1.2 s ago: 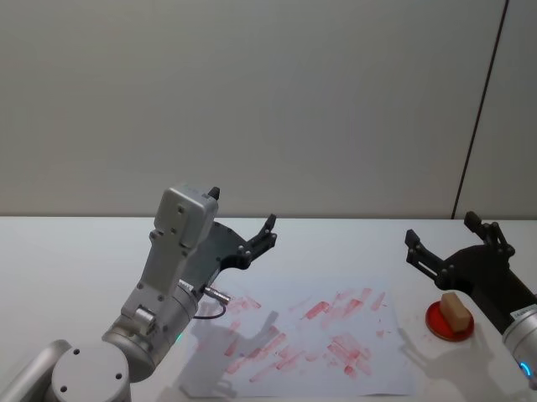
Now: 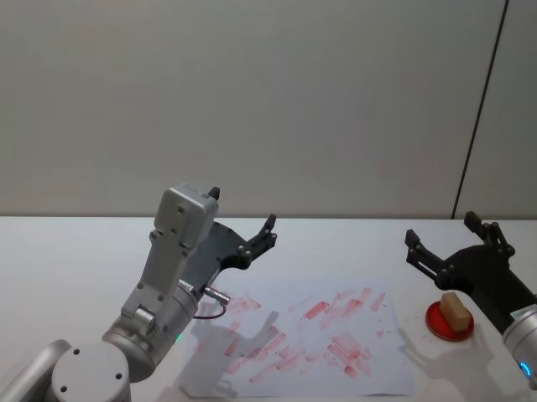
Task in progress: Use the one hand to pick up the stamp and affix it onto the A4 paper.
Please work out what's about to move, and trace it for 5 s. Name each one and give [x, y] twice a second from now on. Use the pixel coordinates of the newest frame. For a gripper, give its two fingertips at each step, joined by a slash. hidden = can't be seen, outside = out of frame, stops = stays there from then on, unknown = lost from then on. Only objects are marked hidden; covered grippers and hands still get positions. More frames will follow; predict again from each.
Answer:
wooden stamp: [455, 312] [455, 312] [455, 312] [455, 312] [455, 312] [455, 312] [454, 311] [450, 310] [435, 289] [397, 279] [347, 285]
robot's right gripper: [411, 234]/[467, 215] [424, 239]/[480, 222] [456, 273]/[514, 258] [458, 296]/[515, 282] [442, 305]/[495, 290] [426, 307]/[477, 292] [429, 304]/[461, 294] [438, 302]/[450, 298] [430, 283]/[442, 279] [386, 250]/[397, 245] [338, 275]/[348, 270]

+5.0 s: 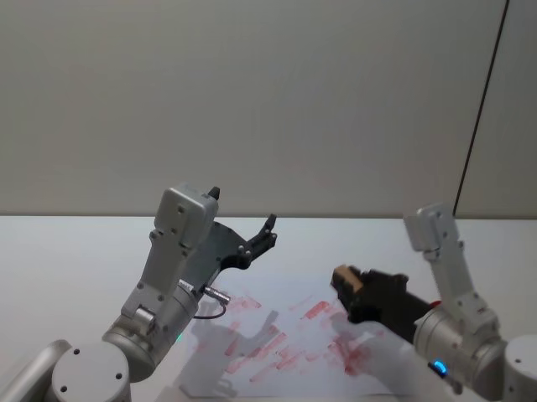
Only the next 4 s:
wooden stamp: [347, 285] [332, 326] [326, 332] [343, 290] [399, 269] [439, 278] [451, 292] [453, 304] [452, 313]
robot's right gripper: [338, 275]/[348, 270] [321, 321]/[331, 315] [315, 332]/[325, 325] [320, 285]/[331, 279] [395, 250]/[406, 247] [437, 268]/[448, 264] [441, 282]/[452, 278] [444, 294]/[458, 289] [433, 301]/[470, 288]

